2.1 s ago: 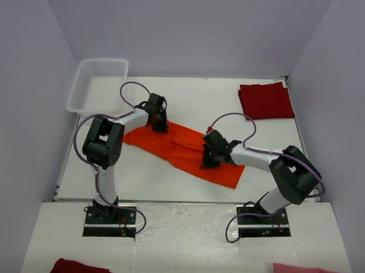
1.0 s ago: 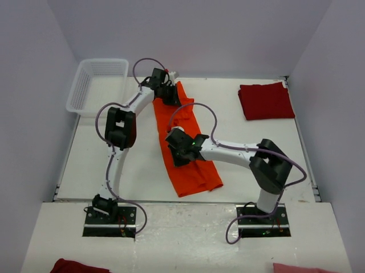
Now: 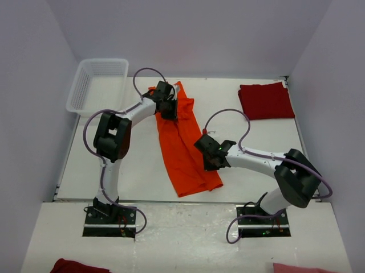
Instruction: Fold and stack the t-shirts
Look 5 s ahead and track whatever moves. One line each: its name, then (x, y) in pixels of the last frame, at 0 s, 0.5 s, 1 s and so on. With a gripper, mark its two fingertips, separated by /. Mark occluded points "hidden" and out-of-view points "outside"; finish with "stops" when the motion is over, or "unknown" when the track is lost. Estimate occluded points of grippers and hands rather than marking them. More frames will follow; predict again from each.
orange t-shirt: (184, 142) (184, 136) (180, 135) stops
robot's left gripper: (178, 121)/(178, 121) (184, 115)/(184, 115) (178, 115)/(178, 115) (160, 111)/(163, 111) (152, 153)/(157, 154) (156, 169)/(162, 169) (155, 173)/(161, 173) (163, 173)/(168, 173) (178, 183)/(182, 184) (185, 187)/(190, 187) (185, 187)/(190, 188)
robot's right gripper: (209, 168)/(209, 168) (203, 172)/(203, 172) (195, 173)/(195, 173) (193, 160)/(203, 159) (200, 173)/(211, 173) (198, 181)/(207, 183) (196, 183)/(204, 185) (195, 184)/(204, 186) (196, 182)/(204, 184) (197, 183)/(205, 185) (199, 182)/(208, 184)

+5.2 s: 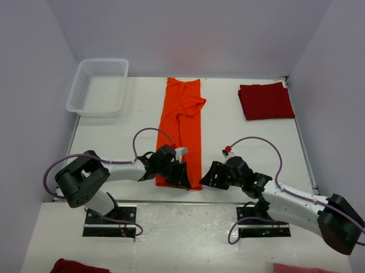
robot's left gripper: (186, 187)/(191, 187) (189, 187)/(189, 187) (188, 183)/(188, 183) (181, 183)/(181, 183) (175, 189)/(175, 189) (176, 189)/(176, 189) (176, 189)/(176, 189) (174, 188)/(174, 188) (173, 187)/(173, 187) (165, 174)/(168, 174) (160, 165)/(164, 166)
robot's right gripper: (200, 182)/(208, 184) (201, 184)/(209, 185) (201, 184)/(209, 186) (200, 184)/(209, 186) (198, 181)/(206, 182) (194, 182)/(194, 182) (188, 183)/(188, 183) (189, 185)/(189, 185) (189, 186)/(189, 186) (189, 186)/(189, 186) (192, 179)/(197, 179)

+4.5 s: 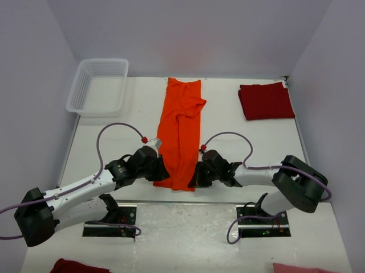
orange t-shirt: (180, 135) (180, 137) (180, 137) (180, 137) (180, 137) (180, 137) (180, 137) (180, 137) (180, 137) (181, 139) (181, 145)
robot's left gripper: (166, 175)/(169, 175) (160, 166)/(164, 166) (149, 176)/(159, 176) (149, 179)/(158, 178) (152, 178)/(162, 178) (153, 180)/(163, 179) (157, 183)/(166, 182) (157, 183)/(166, 182) (160, 186)/(160, 186) (160, 186)/(160, 186) (159, 191)/(159, 191)
robot's right gripper: (189, 186)/(189, 186) (193, 182)/(195, 182) (200, 185)/(213, 185) (195, 186)/(205, 187) (191, 186)/(199, 188) (190, 187)/(197, 188) (190, 187)/(197, 188) (188, 187)/(194, 188) (191, 190)/(192, 190) (194, 193)/(194, 193) (198, 201)/(198, 201)

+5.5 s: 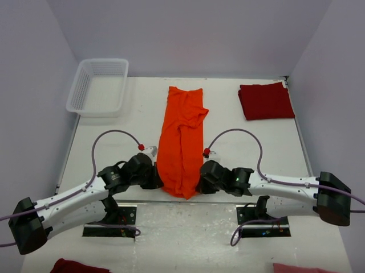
orange t-shirt: (182, 143) (182, 131) (182, 128) (182, 125) (181, 122) stops
robot's left gripper: (163, 184)/(163, 184) (161, 148)/(161, 148) (165, 135)/(165, 135) (167, 131)/(167, 131) (162, 121)/(167, 120) (161, 101)/(168, 101) (179, 131)/(179, 131) (178, 142)/(178, 142) (176, 150)/(176, 150) (176, 140)/(176, 140) (182, 137)/(182, 137)
robot's right gripper: (197, 188)/(197, 188) (202, 158)/(202, 158) (199, 143)/(199, 143) (199, 137)/(199, 137) (193, 127)/(202, 127) (205, 104)/(207, 104) (198, 135)/(198, 135) (192, 135)/(192, 135) (186, 126)/(186, 126) (193, 107)/(193, 107) (194, 131)/(194, 131)

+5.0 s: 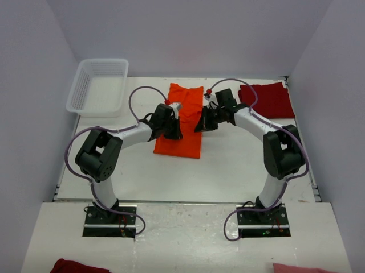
orange t-shirt: (181, 122) (181, 122) (181, 116) (180, 116) (180, 116) (179, 118) (176, 127) (175, 136) (177, 146) (177, 152) (177, 152)
robot's left gripper: (182, 137)/(182, 137) (178, 130)/(178, 130) (177, 122)/(177, 122) (176, 119)/(176, 119) (176, 121)/(176, 121) (176, 122)/(176, 122) (172, 132)/(172, 132) (173, 144)/(173, 144) (173, 155)/(173, 155) (172, 153)/(172, 153) (160, 136)/(166, 137)
robot's right gripper: (194, 131)/(194, 131) (183, 147)/(183, 147) (182, 154)/(182, 154) (184, 155)/(184, 155) (177, 134)/(177, 134) (179, 139)/(179, 139) (185, 147)/(185, 147) (189, 164)/(189, 164) (187, 181)/(187, 181) (184, 186)/(184, 186) (196, 178)/(210, 176)

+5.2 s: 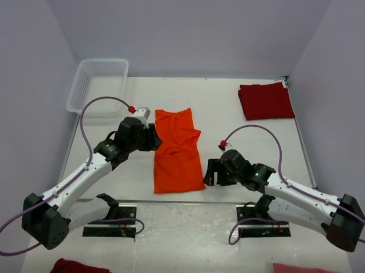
robot's left gripper: (154, 142)/(161, 142) (149, 163)/(157, 163) (147, 173)/(155, 171) (145, 176)/(154, 175) (145, 181)/(153, 180) (147, 189)/(157, 188) (151, 191)/(161, 190) (156, 194)/(165, 192) (161, 195)/(162, 195) (162, 191)/(162, 191) (158, 184)/(158, 184)
robot's right gripper: (203, 181)/(217, 180) (203, 187)/(213, 188) (200, 187)/(208, 188) (196, 186)/(201, 187) (198, 188)/(200, 188) (200, 189)/(200, 189) (201, 190)/(201, 190) (203, 190)/(203, 190) (202, 191)/(202, 191) (203, 190)/(203, 190) (202, 184)/(202, 184)

